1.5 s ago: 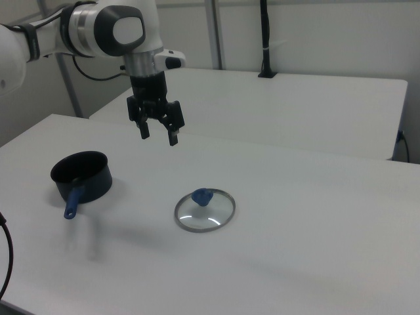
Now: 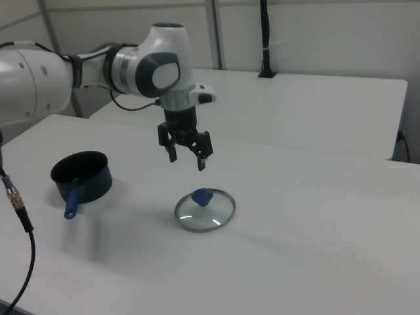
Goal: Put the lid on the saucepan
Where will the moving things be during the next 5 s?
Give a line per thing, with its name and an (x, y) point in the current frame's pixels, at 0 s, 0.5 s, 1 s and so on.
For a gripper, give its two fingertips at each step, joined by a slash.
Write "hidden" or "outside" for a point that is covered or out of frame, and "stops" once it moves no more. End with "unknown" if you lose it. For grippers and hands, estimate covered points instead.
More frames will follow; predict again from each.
glass lid with blue knob: (205, 210) (205, 210) (205, 210) (205, 210) (204, 197) (202, 183) (165, 174) (117, 165) (70, 156) (73, 160) (78, 164)
gripper: (201, 168)/(175, 161) (211, 186)/(186, 178) (214, 201)/(190, 193) (214, 204)/(195, 197) (214, 203)/(198, 197) (215, 182)/(198, 176) (183, 160)/(168, 154) (121, 148)/(108, 144) (73, 149)/(61, 145) (78, 156)/(67, 151) (82, 160)/(72, 155)

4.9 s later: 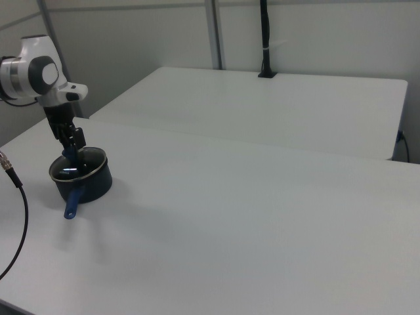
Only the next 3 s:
gripper: (81, 158)/(71, 153) (83, 160)/(72, 155) (84, 160)/(73, 155) (85, 159)/(70, 151) (81, 149)/(66, 142) (88, 132)/(68, 126) (149, 127)/(124, 121)

